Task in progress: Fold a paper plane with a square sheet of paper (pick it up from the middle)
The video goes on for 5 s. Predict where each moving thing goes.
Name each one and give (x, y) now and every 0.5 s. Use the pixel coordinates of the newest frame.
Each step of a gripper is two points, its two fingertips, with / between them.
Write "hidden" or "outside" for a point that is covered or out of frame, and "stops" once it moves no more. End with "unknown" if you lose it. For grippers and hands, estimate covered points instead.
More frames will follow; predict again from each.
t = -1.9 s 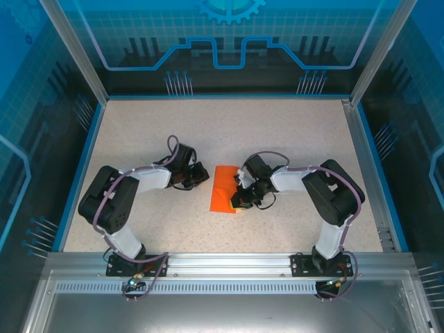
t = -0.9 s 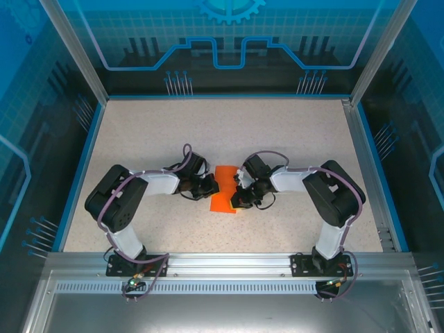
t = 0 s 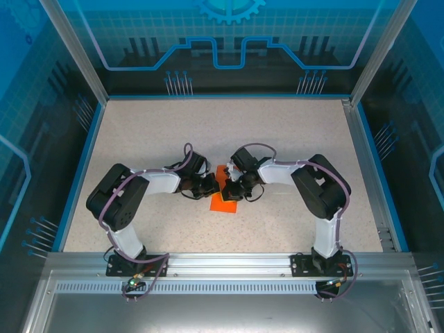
robot's left gripper: (218, 191)/(218, 191) (218, 191)/(218, 191) (218, 191)/(218, 191) (218, 191)/(218, 191) (218, 191)/(218, 191) (218, 191)/(218, 191) (221, 187)/(221, 186) (224, 199)/(224, 199) (223, 198)/(223, 198) (217, 193)/(218, 192) (215, 188)/(215, 188)
robot's right gripper: (224, 201)/(224, 201) (225, 202)/(225, 202) (229, 207)/(229, 207) (233, 212)/(233, 212) (234, 213)/(234, 213) (230, 210)/(230, 210) stops

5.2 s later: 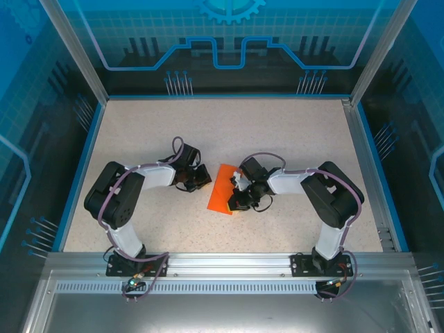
orange folded paper: (225, 189) (225, 189) (225, 189) (225, 189) (225, 190) (225, 190) (226, 188) (228, 186) (238, 181) (270, 173) (251, 185)
robot's left gripper: (208, 182)/(209, 182) (211, 175)/(212, 174) (221, 185)/(222, 185) (221, 188)/(221, 187) (219, 189)/(219, 189) (219, 190)/(219, 190) (219, 190)/(220, 189) (219, 188)/(221, 187) (204, 175)/(210, 172) (177, 177)/(188, 171) (166, 181)/(178, 174)
robot's right gripper: (230, 211)/(230, 211) (230, 206)/(232, 206) (234, 197)/(242, 198) (234, 199)/(241, 200) (232, 195)/(238, 197) (231, 194)/(238, 196) (230, 193)/(236, 196) (231, 195)/(233, 196) (239, 186)/(239, 186) (278, 169)/(278, 169) (248, 190)/(249, 189)

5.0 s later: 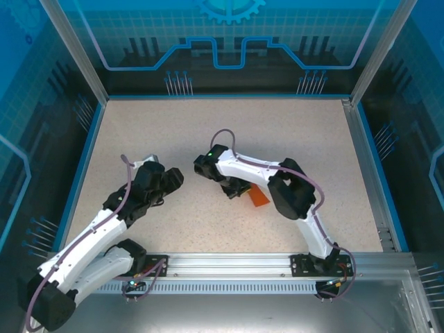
orange folded paper: (251, 185) (232, 188) stops
robot's left gripper: (166, 181)/(178, 174) (166, 184)/(181, 177) (210, 188)/(220, 183) (215, 187)/(225, 182) (215, 187)/(224, 183) (217, 186)/(224, 183) (224, 186)/(229, 183) (224, 188)/(229, 186) (223, 189)/(233, 189) (225, 213)/(238, 224) (226, 206)/(239, 219)
robot's right gripper: (247, 190)/(248, 190) (220, 201)/(231, 197) (243, 180)/(253, 181) (236, 184)/(244, 185) (240, 190)/(241, 191) (244, 196)/(246, 198) (239, 193)/(245, 196) (238, 192)/(244, 195) (239, 191)/(242, 192) stops

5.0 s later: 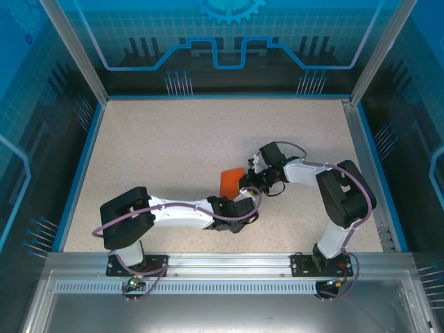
robot's left gripper: (226, 206)/(239, 219) (227, 207)/(240, 222) (228, 209)/(237, 218) (233, 211)/(234, 212) (232, 208)/(232, 208) (230, 208)/(230, 208) (229, 206)/(229, 206) (224, 203)/(224, 203) (223, 201)/(224, 201) stops
robot's right gripper: (238, 190)/(241, 191) (238, 190)/(241, 192) (239, 190)/(242, 192) (240, 191)/(243, 192) (241, 192)/(246, 194) (243, 182)/(246, 183) (236, 185)/(237, 185) stops

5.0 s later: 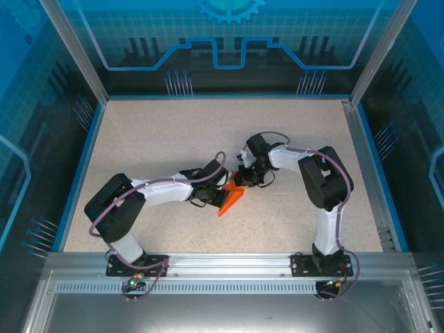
robot's right gripper: (236, 187)/(238, 187) (236, 187)/(238, 187) (236, 187)/(238, 187) (235, 187)/(238, 187) (238, 182)/(240, 182) (230, 195)/(232, 195) (231, 199)/(233, 199) (233, 199)/(235, 199) (234, 196)/(236, 196) (235, 193)/(237, 193) (239, 193)/(240, 193)

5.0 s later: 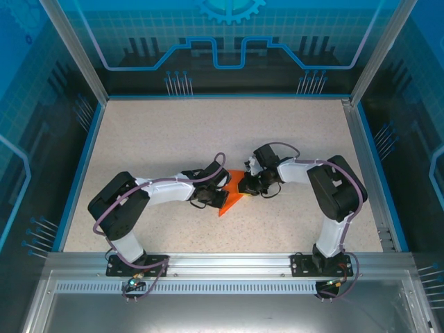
robot's left gripper: (221, 202)/(221, 202) (221, 202)/(221, 202) (221, 202)/(221, 202) (220, 202)/(221, 202) (217, 193)/(225, 195) (229, 202)/(232, 202) (228, 208)/(231, 208) (227, 210)/(229, 210) (228, 203)/(231, 203) (228, 208)/(231, 207) (226, 212)/(229, 212)

